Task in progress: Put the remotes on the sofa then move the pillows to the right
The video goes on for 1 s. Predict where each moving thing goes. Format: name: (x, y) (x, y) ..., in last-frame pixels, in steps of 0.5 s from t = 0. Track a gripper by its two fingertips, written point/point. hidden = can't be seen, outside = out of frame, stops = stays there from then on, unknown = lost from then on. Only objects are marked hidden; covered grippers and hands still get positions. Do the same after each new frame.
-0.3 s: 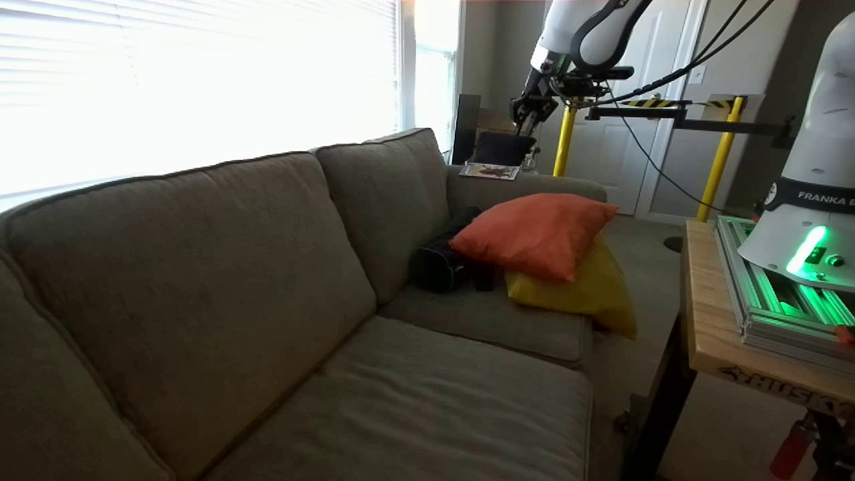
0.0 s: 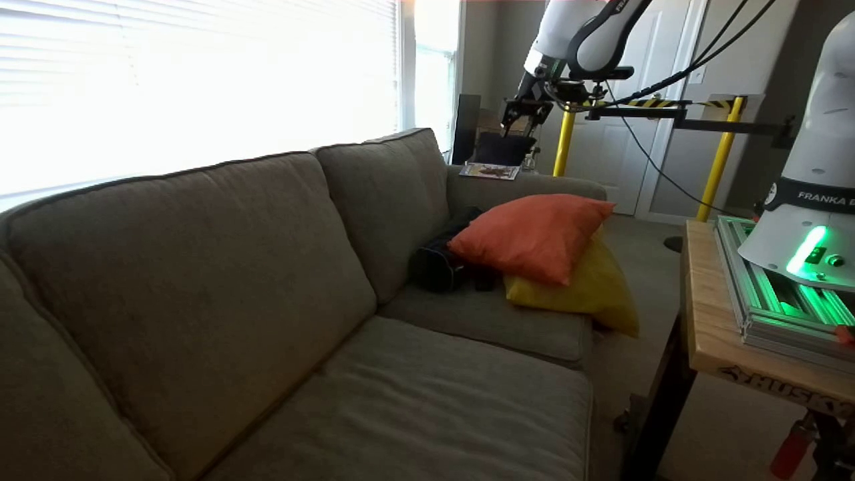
gripper: (523, 136)/(503, 136) (517, 153)/(490, 150) (531, 136)/(512, 138)

